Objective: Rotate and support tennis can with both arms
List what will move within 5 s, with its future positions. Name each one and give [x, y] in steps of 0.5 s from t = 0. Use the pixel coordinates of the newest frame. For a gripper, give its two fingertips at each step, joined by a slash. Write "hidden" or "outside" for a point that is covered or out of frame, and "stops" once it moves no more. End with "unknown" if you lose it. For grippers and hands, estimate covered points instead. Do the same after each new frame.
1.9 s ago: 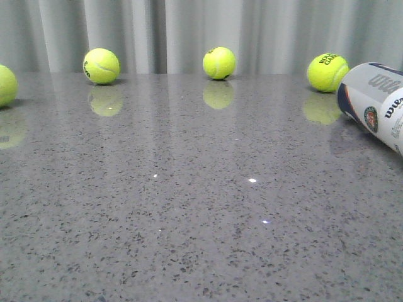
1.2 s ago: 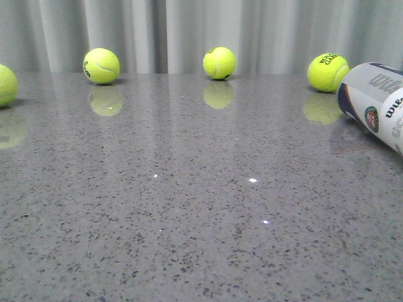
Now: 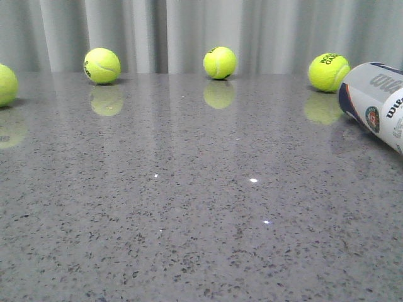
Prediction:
white and blue tennis can: [392, 108] [392, 108] [392, 108] [366, 88] [334, 64] [272, 84] [248, 109] [243, 113] [247, 121] [252, 131] [262, 161]
robot's right gripper: outside outside outside outside [346, 70]/[384, 76] [273, 108]/[285, 98] [267, 134]/[261, 116] [263, 143]/[257, 119] [266, 125]/[259, 101] [283, 50]/[291, 46] [310, 31]/[310, 31]

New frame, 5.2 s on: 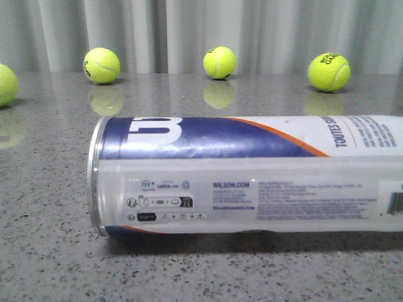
white and blue tennis can: [266, 174] [272, 197] [265, 174] [258, 151] [249, 127] [245, 121] [248, 125] [254, 138] [260, 158] [255, 143] [252, 130]
robot's left gripper: outside outside outside outside outside outside outside outside [32, 62]/[59, 3] [103, 110]/[129, 56] [170, 132]/[189, 82]

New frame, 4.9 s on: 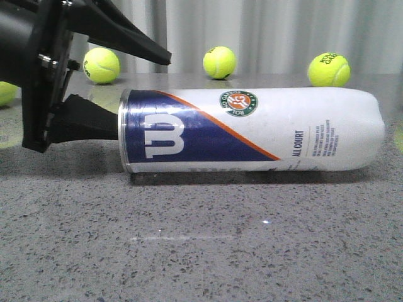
white and blue tennis can: [251, 130] [257, 130] [246, 105] [183, 48] [123, 44] [104, 58] [106, 55] [147, 53] [159, 50] [159, 50] [156, 51]
robot's left gripper: [163, 136]/[185, 84] [180, 109]/[185, 96] [185, 68]/[186, 64] outside outside outside outside outside outside outside outside

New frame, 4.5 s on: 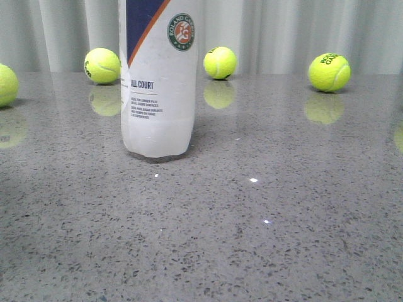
white and blue tennis can: [159, 50] [156, 51] [152, 52] stops

